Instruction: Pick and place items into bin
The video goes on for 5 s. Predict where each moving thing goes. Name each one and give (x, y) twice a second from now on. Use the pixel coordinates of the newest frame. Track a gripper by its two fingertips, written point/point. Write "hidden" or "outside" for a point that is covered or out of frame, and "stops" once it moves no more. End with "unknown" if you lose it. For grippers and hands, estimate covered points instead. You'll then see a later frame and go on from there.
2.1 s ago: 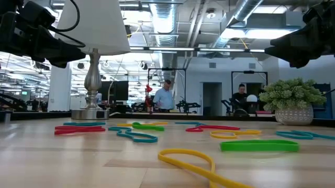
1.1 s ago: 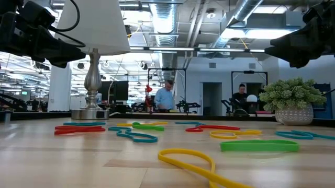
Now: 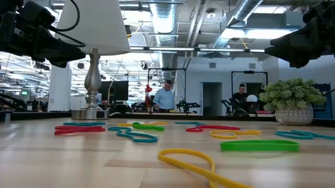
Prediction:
robot's left gripper: (85, 53)/(81, 50) (87, 56)/(84, 53) (85, 49)/(80, 43) (91, 102)/(89, 100) (96, 129)/(97, 128) (106, 126)/(106, 126) (102, 44)/(102, 44) outside outside outside outside
robot's right gripper: (271, 44)/(265, 51) (271, 44)/(265, 51) (270, 42)/(265, 49) (266, 33)/(263, 41) (260, 45)/(261, 51) (259, 50)/(260, 55) (259, 48)/(260, 53) (259, 48)/(260, 53) (259, 48)/(260, 53) (259, 47)/(260, 53) (259, 32)/(257, 40)

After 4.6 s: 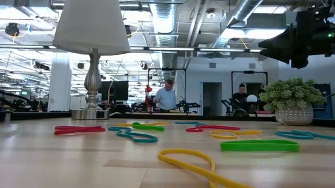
teal rubber band: (191, 124) (191, 124) (191, 124) (191, 124) (190, 124) (189, 123) (128, 44) hidden hidden hidden hidden
robot's right gripper: (259, 46)/(260, 53) (254, 31)/(254, 38) (209, 83)/(214, 83) (193, 116)/(202, 114) (196, 129)/(204, 126) (197, 128)/(197, 128) (138, 44)/(138, 44) outside outside outside outside

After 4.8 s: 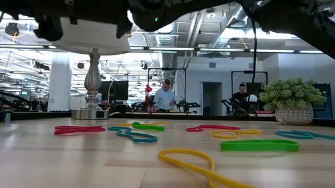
teal rubber band: (133, 134) (133, 134) (133, 134) (133, 134) (133, 134) (133, 134) (133, 134) (135, 134) (138, 135) (137, 133) (124, 129)
robot's left gripper: outside outside outside outside outside outside (122, 67)/(111, 67) (127, 124)/(114, 126) (141, 135)/(131, 139) (134, 151)/(126, 155) (124, 135)/(124, 135)
robot's right gripper: outside outside outside (109, 1)/(109, 16) outside outside (277, 3)/(265, 25) outside/(263, 21) outside/(261, 21) stops

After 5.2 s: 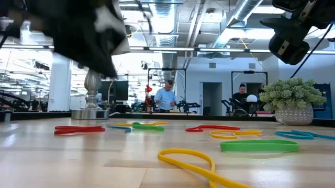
teal rubber band: (305, 135) (305, 135) (305, 135) (305, 135) (305, 135) (305, 135) (305, 135) (306, 135) (137, 33) hidden hidden
robot's left gripper: (114, 73)/(114, 73) outside outside outside (16, 19)/(4, 11) outside outside outside outside outside outside
robot's right gripper: (270, 1)/(261, 22) (270, 5)/(261, 24) (265, 13)/(258, 30) (256, 30)/(251, 45) (265, 31)/(259, 45) (300, 112)/(300, 114) (310, 137)/(314, 136) (307, 137)/(307, 137) outside outside outside

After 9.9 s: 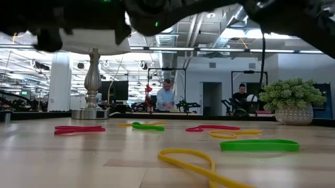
red rubber band: (80, 130) (80, 130) (80, 130) (80, 130) (80, 130) (80, 130) (80, 130) (80, 130) (82, 129) (34, 28) hidden
robot's left gripper: outside outside outside (57, 0)/outside (56, 19)/(53, 13) (89, 65)/(86, 59) (100, 107)/(96, 106) (105, 129)/(101, 132) (104, 126)/(104, 126) (53, 23)/(53, 23) outside
robot's right gripper: outside outside outside outside outside outside (263, 15)/(258, 26) (261, 8)/(255, 20) (261, 6)/(254, 18) (260, 6)/(254, 18) (256, 10)/(251, 21)

